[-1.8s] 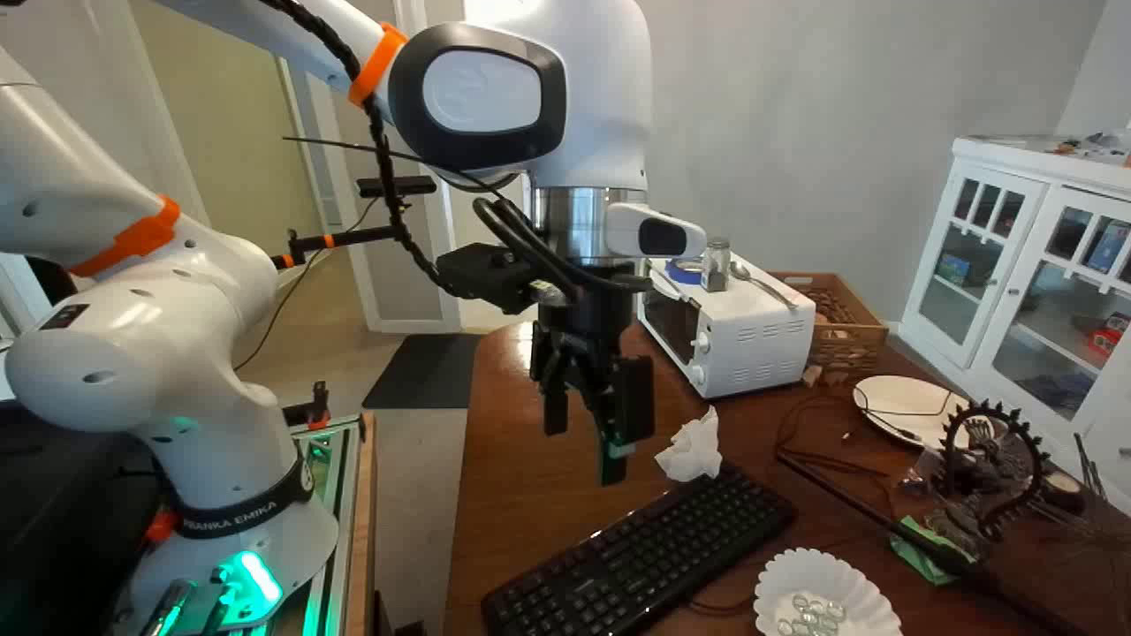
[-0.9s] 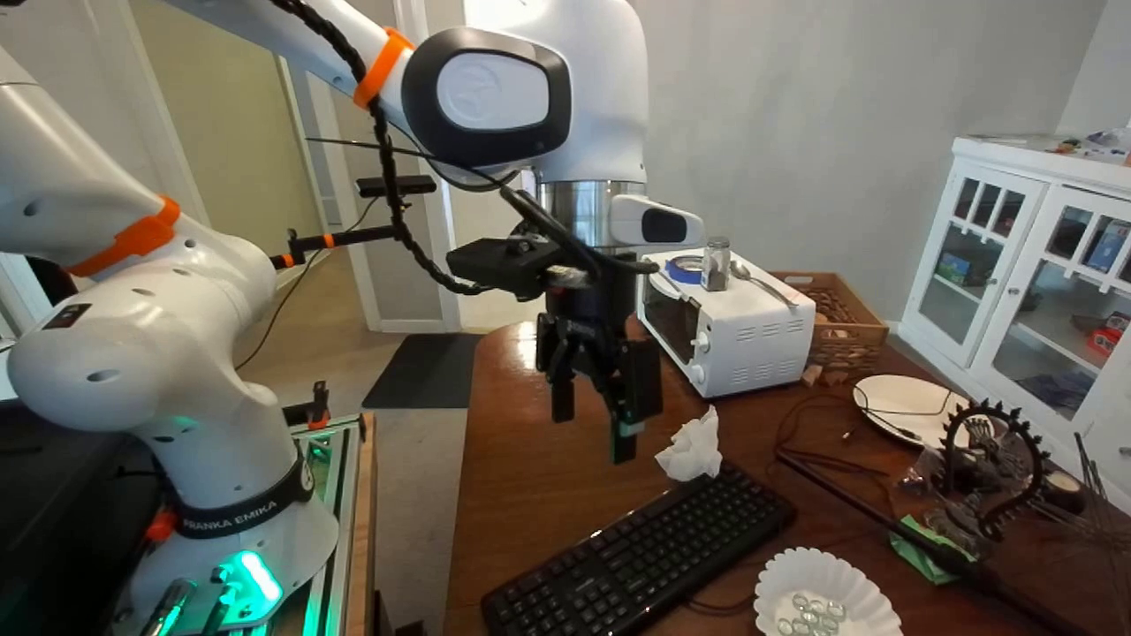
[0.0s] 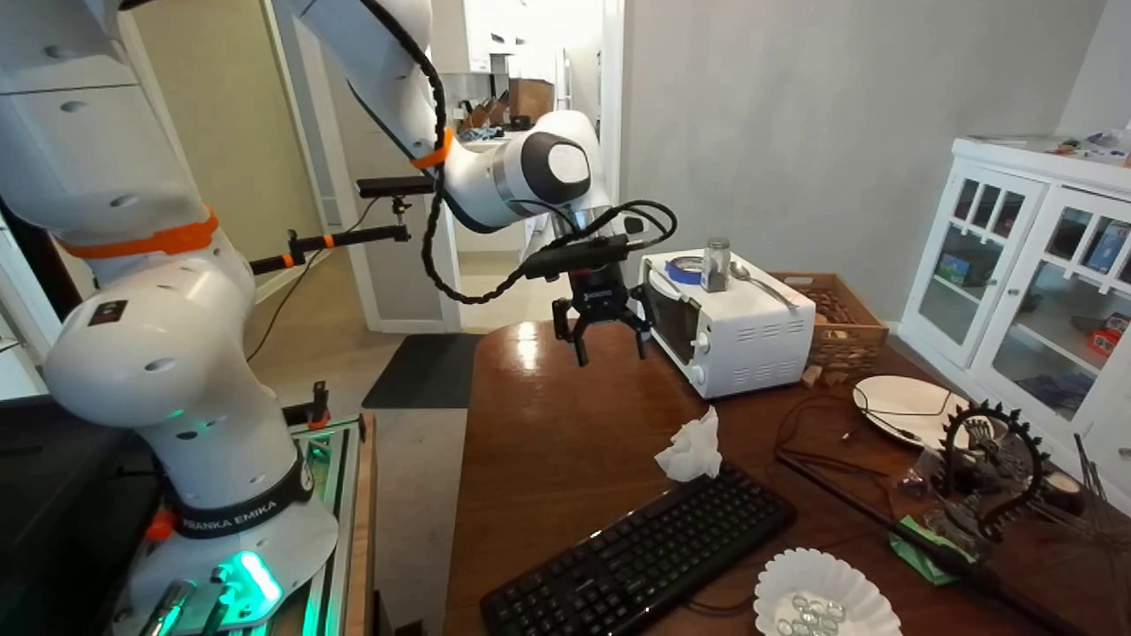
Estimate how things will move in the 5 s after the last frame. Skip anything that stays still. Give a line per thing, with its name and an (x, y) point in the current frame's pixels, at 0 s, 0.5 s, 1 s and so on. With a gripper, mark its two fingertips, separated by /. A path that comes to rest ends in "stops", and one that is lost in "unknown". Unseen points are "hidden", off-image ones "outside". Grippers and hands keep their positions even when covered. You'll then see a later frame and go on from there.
gripper: (643, 357)/(588, 365) (647, 357)/(596, 371) (651, 358)/(600, 373) (640, 360)/(597, 386) (642, 358)/(603, 389) (647, 359)/(608, 389) (671, 322)/(646, 363) (666, 319)/(649, 362) (677, 327)/(660, 372) (682, 326)/(666, 370) (684, 326)/(672, 371)

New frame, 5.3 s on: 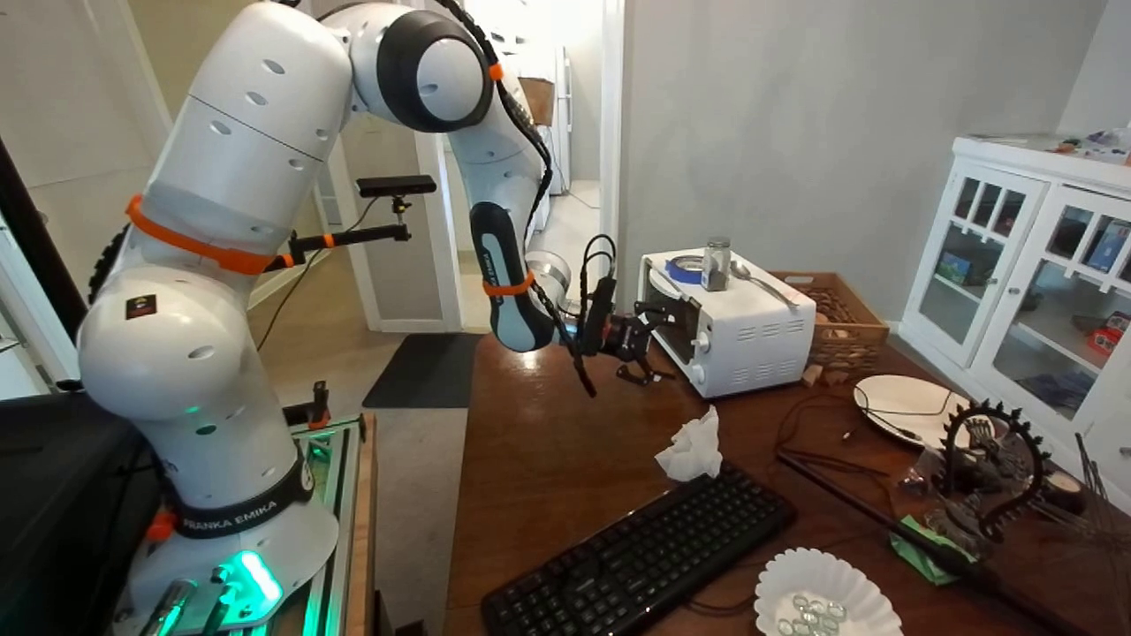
gripper: (685, 329)/(675, 374) (692, 331)/(687, 367) (696, 330)/(694, 356) (698, 336)/(697, 349) (698, 337)/(697, 344) (695, 338)/(694, 345) (692, 340)/(690, 346) (698, 349)/(695, 354) (701, 354)/(698, 358) stops

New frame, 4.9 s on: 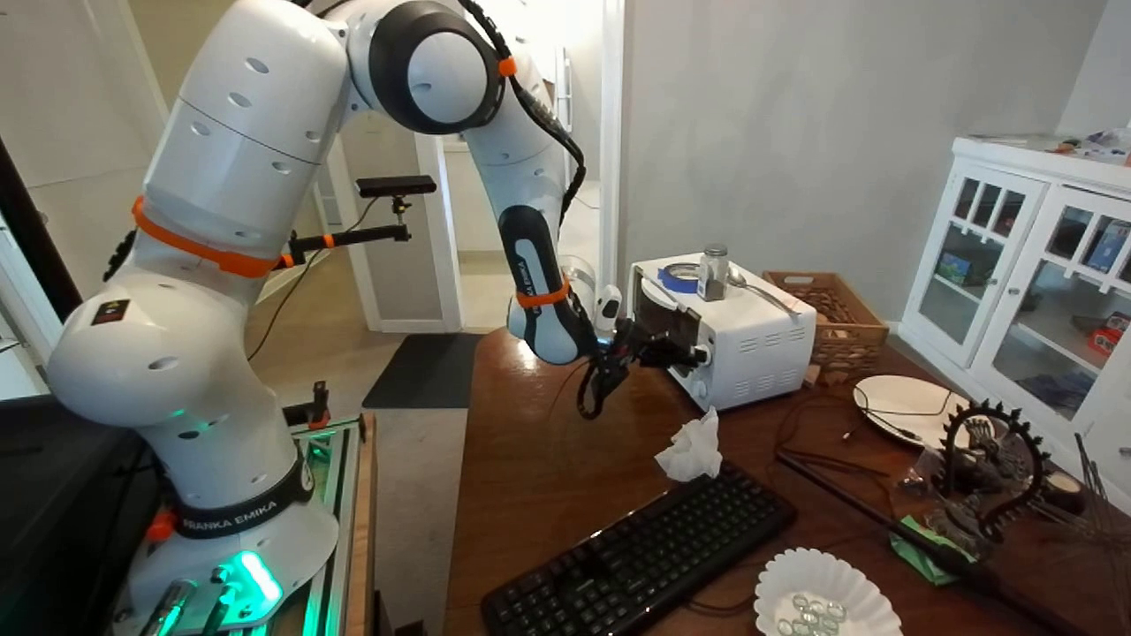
gripper: (704, 355)/(697, 360) (691, 343)/(672, 358) (641, 331)/(620, 356) (637, 316)/(622, 351) (646, 276)/(644, 316) (669, 284)/(669, 310) (664, 286)/(663, 309) (659, 285)/(659, 298) (652, 275)/(651, 303) (645, 265)/(642, 304) (654, 276)/(651, 305)

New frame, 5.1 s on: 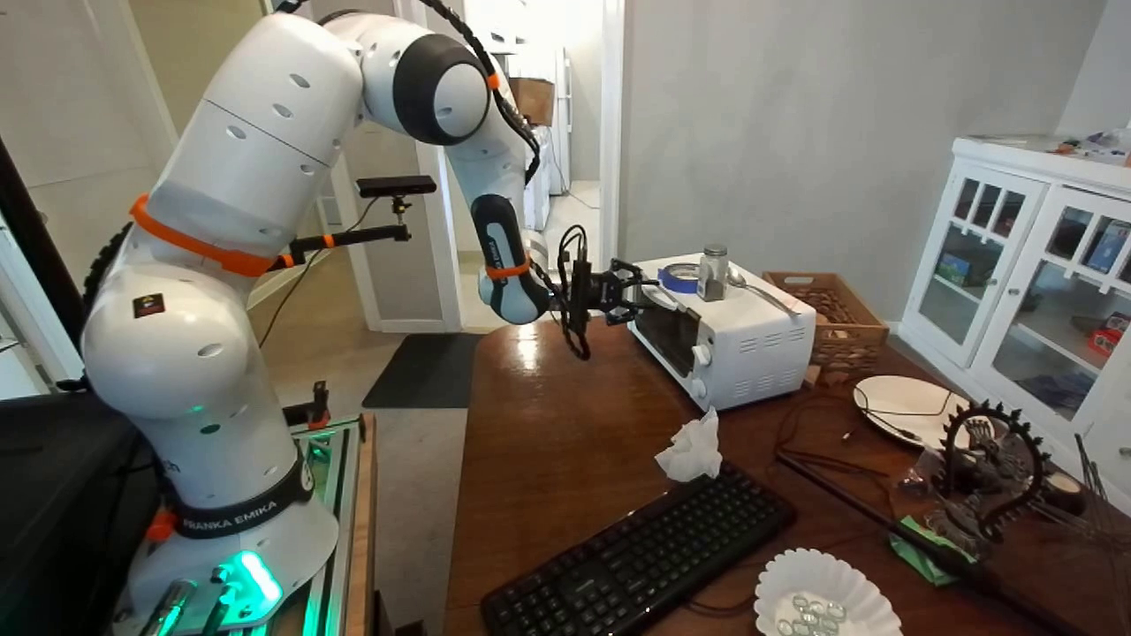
gripper: (657, 281)/(654, 303) (658, 290)/(657, 301) (654, 292)/(652, 302) (644, 294)/(641, 304) (634, 299)/(630, 309) (629, 300)/(619, 316) (592, 311)/(580, 321) (611, 367)/(585, 385) (627, 360)/(605, 389) (637, 317)/(624, 353) (634, 284)/(625, 323)

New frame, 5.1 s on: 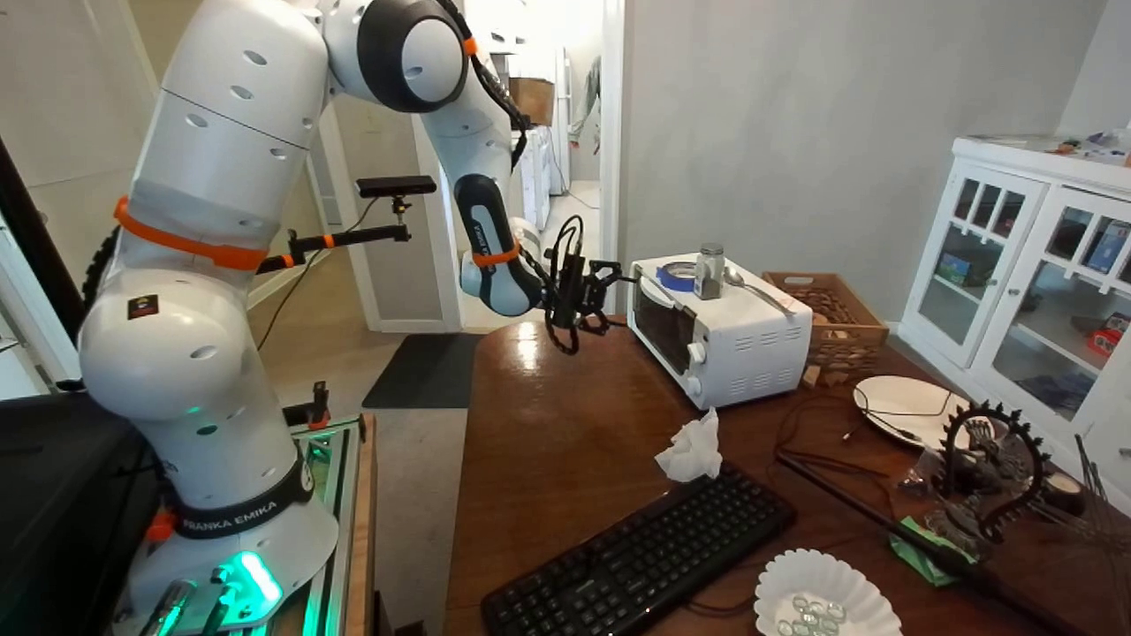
gripper: (634, 281)/(626, 321) (657, 282)/(643, 321) (660, 279)/(640, 313) (655, 276)/(635, 310) (651, 278)/(629, 310) (653, 281)/(630, 311) (659, 284)/(632, 311) (633, 278)/(603, 298) (607, 288)/(575, 300) (599, 300)/(569, 317) (577, 278)/(553, 303)

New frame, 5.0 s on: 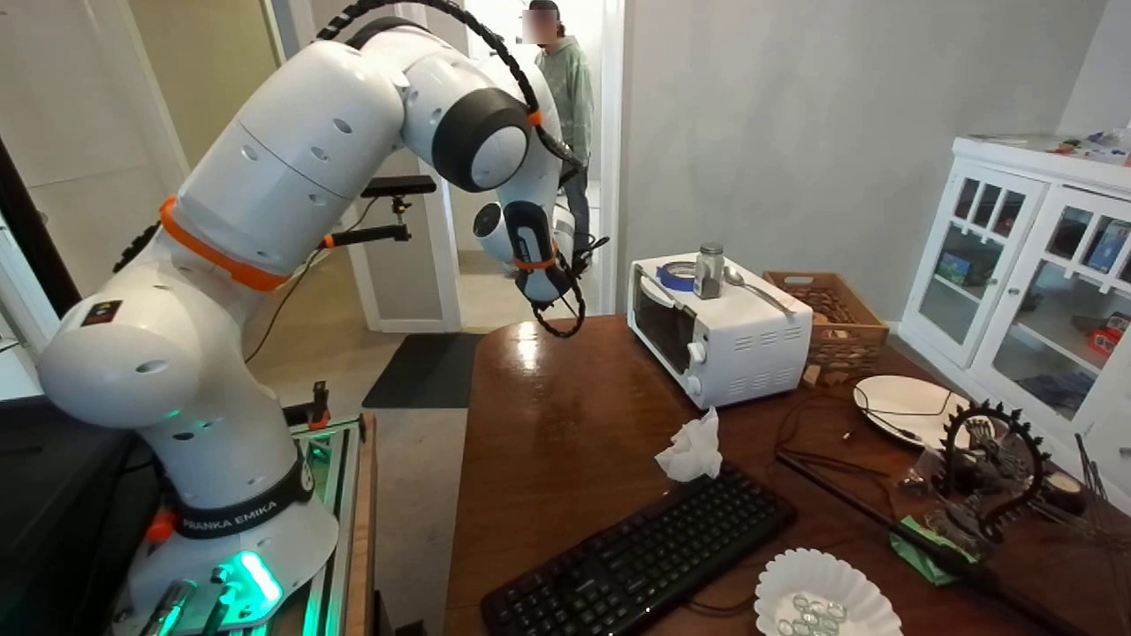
gripper: (577, 278)/(553, 303) (598, 292)/(577, 321) (620, 303)/(597, 333) (625, 303)/(602, 333) (618, 280)/(596, 311) (616, 264)/(596, 297) (608, 267)/(588, 300) (609, 266)/(589, 300) (620, 270)/(598, 304) (630, 276)/(607, 309) (633, 271)/(610, 305)

